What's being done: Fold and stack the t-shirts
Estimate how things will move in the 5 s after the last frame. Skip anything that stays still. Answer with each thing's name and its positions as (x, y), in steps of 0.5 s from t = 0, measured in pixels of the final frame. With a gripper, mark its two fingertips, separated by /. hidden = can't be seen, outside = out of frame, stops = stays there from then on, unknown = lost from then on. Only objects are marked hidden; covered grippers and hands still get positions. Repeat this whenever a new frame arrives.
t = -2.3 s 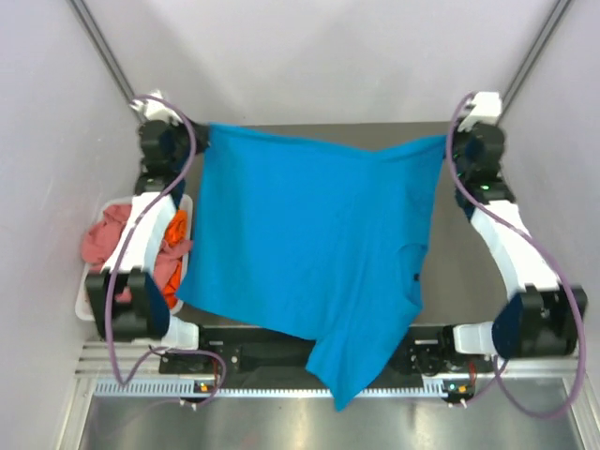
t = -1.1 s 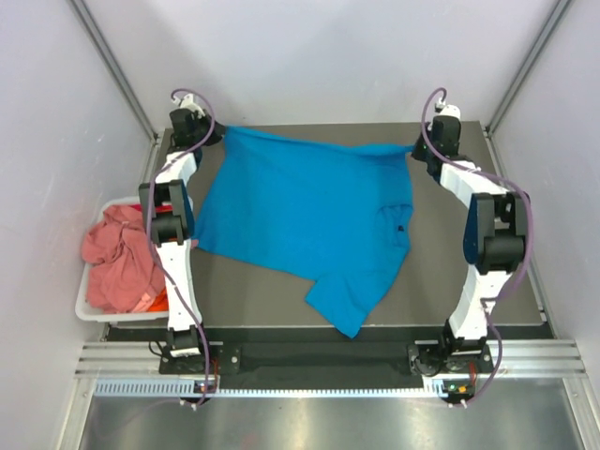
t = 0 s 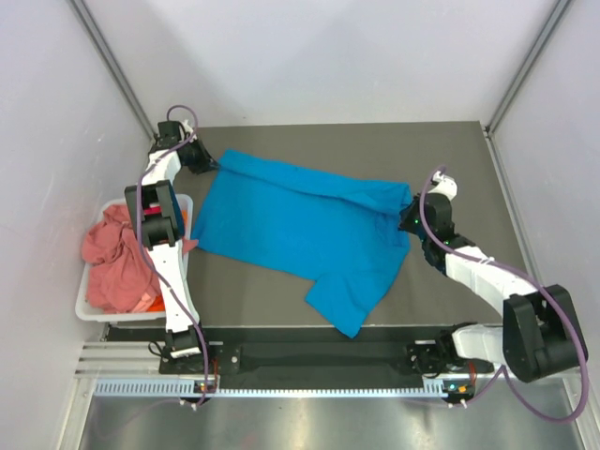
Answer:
blue t-shirt: (309, 232) (309, 232) (309, 233) (309, 234) (309, 234) (309, 234) (309, 234) (309, 234) (320, 227) (335, 216) (337, 216)
robot's left gripper: (219, 167)/(219, 167) (217, 170)/(217, 170) (213, 174)/(213, 174) (212, 183)/(212, 183) (208, 186)/(209, 185) (208, 182)/(211, 180) (240, 165)/(242, 163) (236, 169)/(238, 167) (226, 161)/(229, 159) (236, 166)/(239, 164) (250, 195)/(253, 193)
robot's right gripper: (403, 211)/(403, 211) (402, 225)/(402, 225) (406, 228)/(406, 228) (403, 235)/(403, 235) (407, 239)/(407, 239) (401, 243)/(404, 244) (404, 215)/(412, 218) (398, 201)/(403, 202) (406, 179)/(406, 179) (421, 169)/(424, 171) (406, 179)/(411, 181)

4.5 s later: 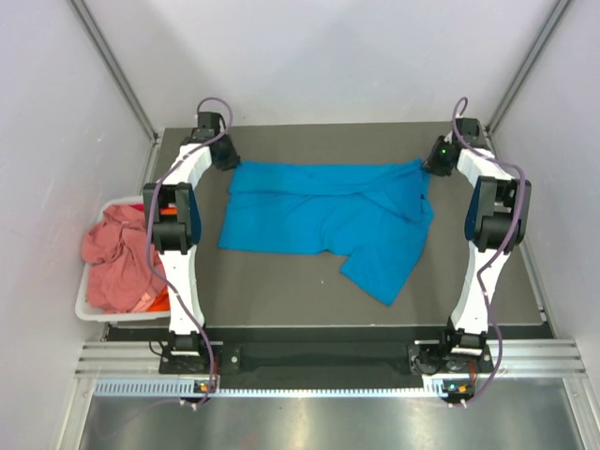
robot's left gripper: (238, 166)/(241, 164) (249, 198)/(252, 197) (251, 214)/(254, 213) (245, 231)/(248, 230) (240, 232)/(242, 231) (236, 224)/(240, 222) (255, 201)/(259, 199) (257, 202)/(262, 201) (261, 203)/(266, 201) (303, 210)/(307, 209) (355, 207)/(358, 206)
robot's right gripper: (420, 168)/(424, 170) (404, 186)/(409, 188) (415, 242)/(423, 247) (423, 253)/(423, 253) (434, 252)/(434, 252) (436, 242)/(445, 245) (396, 187)/(407, 187) (378, 192)/(387, 191) (370, 204)/(378, 203) (393, 203)/(401, 204) (421, 209)/(427, 210)

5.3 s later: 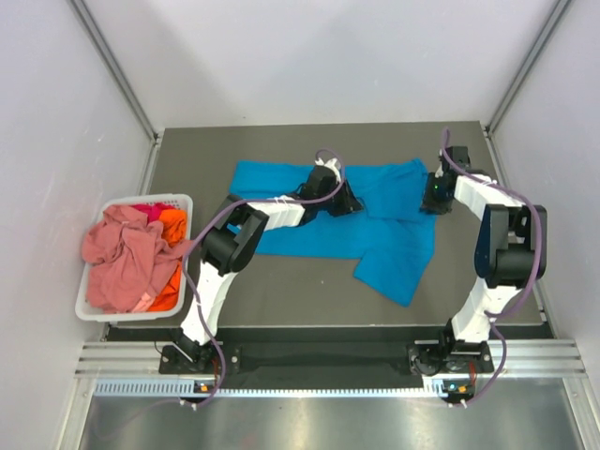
robot's left gripper: (360, 210)/(363, 209) (368, 213)/(371, 213) (371, 213)/(373, 213) (375, 208)/(375, 208) (373, 209)/(373, 209) (375, 206)/(375, 206) (376, 205)/(376, 205) (372, 209)/(372, 209) stops
robot's right gripper: (421, 210)/(427, 212) (422, 211)/(426, 212) (421, 215)/(424, 215) (422, 214)/(422, 214) (423, 212)/(424, 213) (421, 219)/(423, 220) (421, 220)/(421, 220) (424, 211)/(424, 211) (420, 217)/(424, 219) stops

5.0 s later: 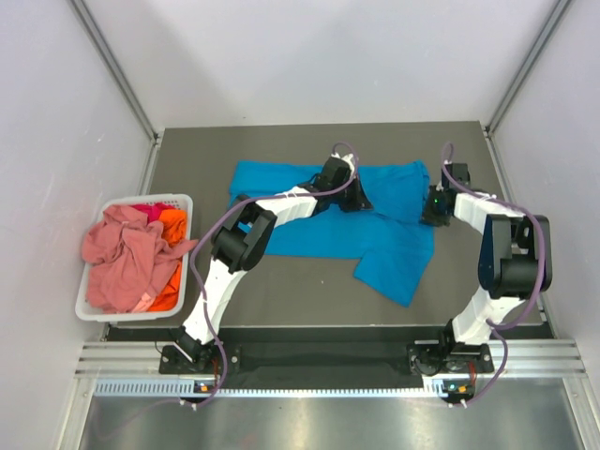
blue t-shirt: (339, 218) (339, 218) (339, 218) (339, 218) (339, 218) (339, 218) (339, 218) (339, 218) (342, 217) (349, 212) (351, 210)
robot's left gripper: (372, 208)/(372, 208) (372, 209)/(372, 209) (369, 208)/(369, 208) (363, 212)/(363, 212) (360, 213)/(360, 213) (355, 213)/(358, 213) (328, 192)/(333, 192) (293, 178)/(298, 176) (292, 176)/(297, 175) (298, 171)/(303, 169) (276, 182)/(283, 181)
robot's right gripper: (422, 221)/(424, 222) (423, 220)/(423, 220) (425, 213)/(425, 213) (415, 224)/(415, 224) (415, 227)/(415, 227) (413, 227)/(419, 231) (429, 179)/(437, 182) (419, 172)/(426, 174) (430, 177)/(430, 177) (431, 160)/(431, 160) (441, 172)/(449, 177)

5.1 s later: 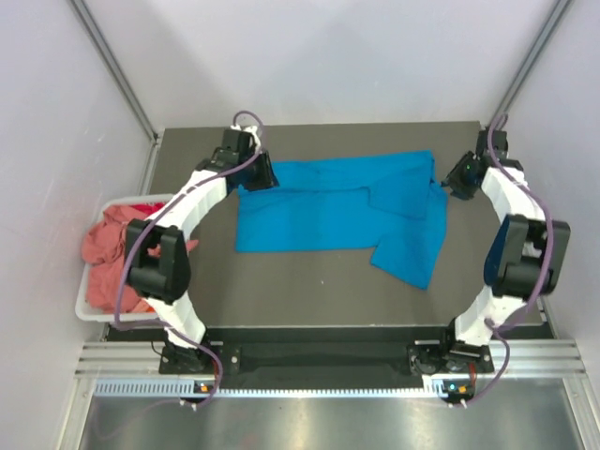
blue t-shirt: (352, 209) (352, 209) (352, 209) (352, 209) (352, 208) (351, 207) (349, 205) (348, 200) (346, 196) (345, 191) (344, 188)
robot's left gripper: (272, 187)/(278, 185) (263, 222)/(270, 221) (255, 223)/(262, 221) (245, 241)/(253, 239) (235, 249)/(242, 246) (239, 246)/(239, 246) (241, 237)/(241, 237) (244, 210)/(244, 210) (245, 203)/(245, 203) (241, 201)/(241, 201) (240, 196)/(240, 196)
robot's right gripper: (443, 186)/(450, 192) (431, 272)/(438, 280) (423, 278)/(430, 285) (424, 284)/(424, 284) (426, 277)/(426, 277) (429, 274)/(429, 274) (439, 259)/(439, 259) (439, 231)/(439, 231) (435, 202)/(435, 202) (434, 179)/(434, 179) (436, 170)/(436, 170)

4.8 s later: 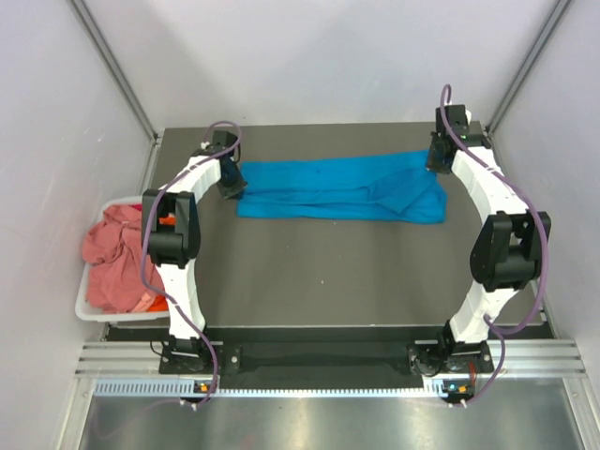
robot's left gripper: (240, 198)/(240, 198) (242, 194)/(242, 194) (241, 192)/(241, 192) (240, 194)/(240, 194) (232, 190)/(236, 189) (236, 198)/(243, 195) (240, 211)/(248, 209) (246, 210)/(246, 210) (244, 215)/(244, 215) stops
robot's right gripper: (435, 170)/(435, 170) (433, 166)/(433, 166) (431, 162)/(431, 162) (427, 160)/(427, 160) (423, 151)/(423, 151) (418, 156)/(424, 157) (433, 198)/(441, 201) (434, 206)/(441, 209) (436, 208)/(442, 211) (435, 210)/(442, 213) (440, 215)/(442, 216)

